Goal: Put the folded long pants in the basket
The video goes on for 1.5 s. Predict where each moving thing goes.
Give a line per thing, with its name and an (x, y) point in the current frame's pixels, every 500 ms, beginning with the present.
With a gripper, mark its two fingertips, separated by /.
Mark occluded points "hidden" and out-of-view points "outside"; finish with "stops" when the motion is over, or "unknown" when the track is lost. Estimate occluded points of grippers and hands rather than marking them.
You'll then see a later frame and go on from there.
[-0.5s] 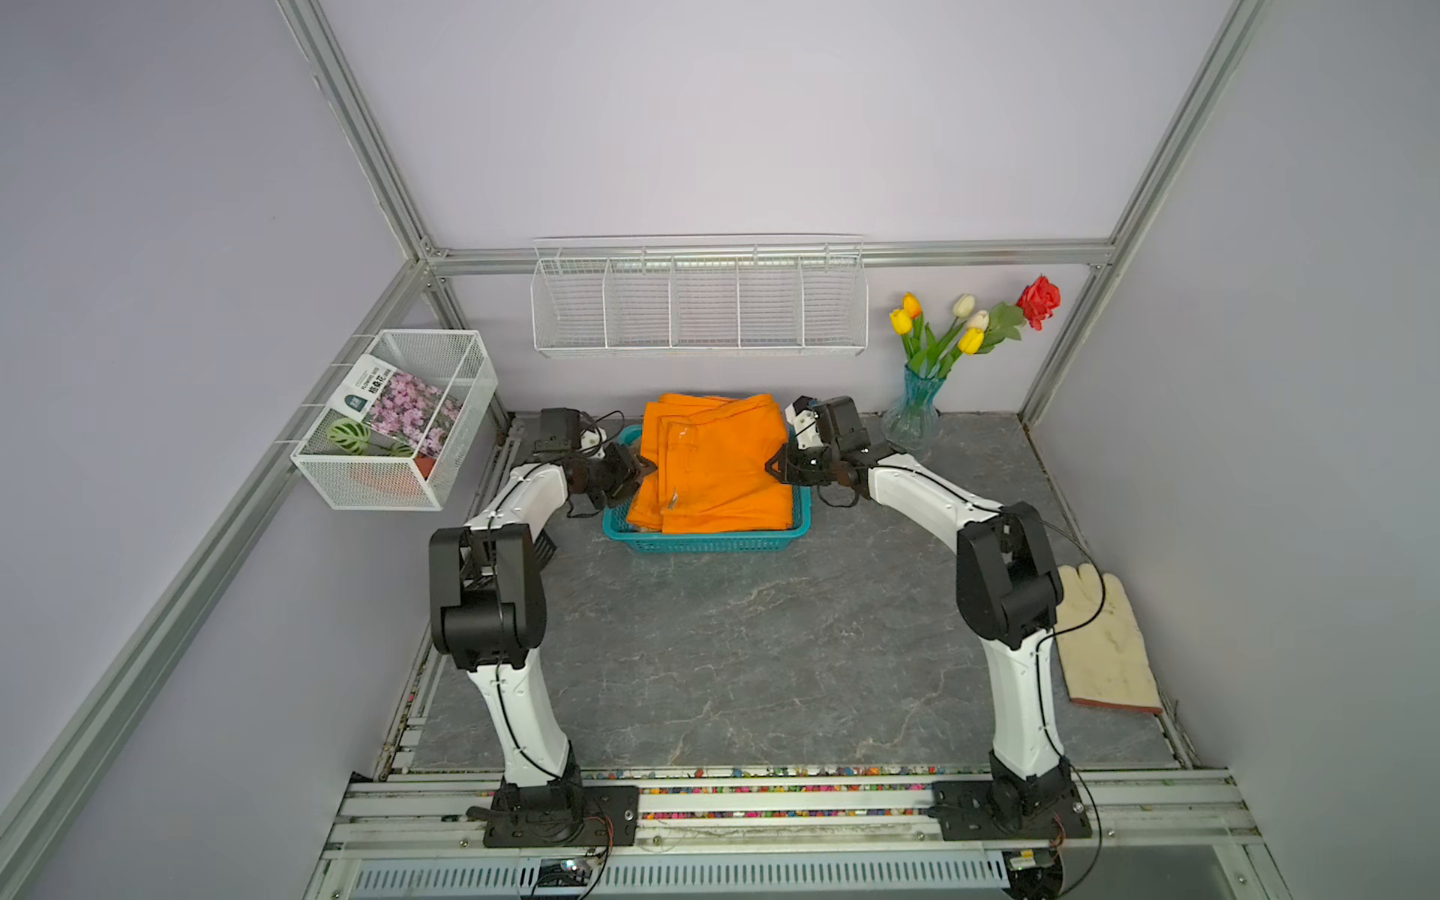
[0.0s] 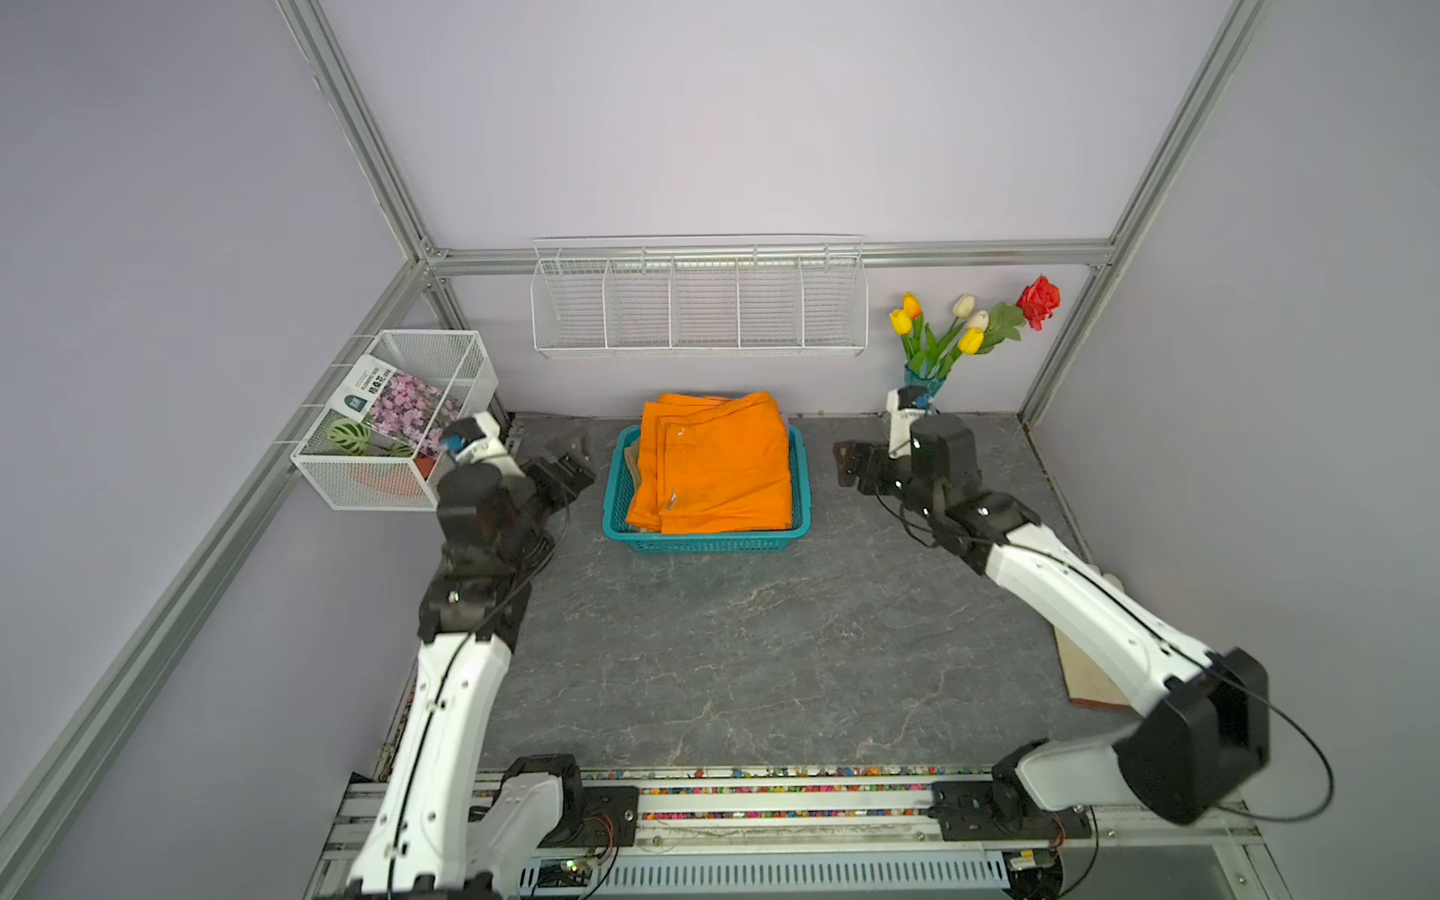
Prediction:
robot's left gripper: (538, 463)/(584, 431) (516, 570)/(571, 544) (540, 542)/(596, 532) (535, 538)/(592, 526)
robot's right gripper: (835, 447)/(884, 452) (913, 522)/(972, 525) (943, 536)/(1001, 539) (930, 536)/(985, 539)

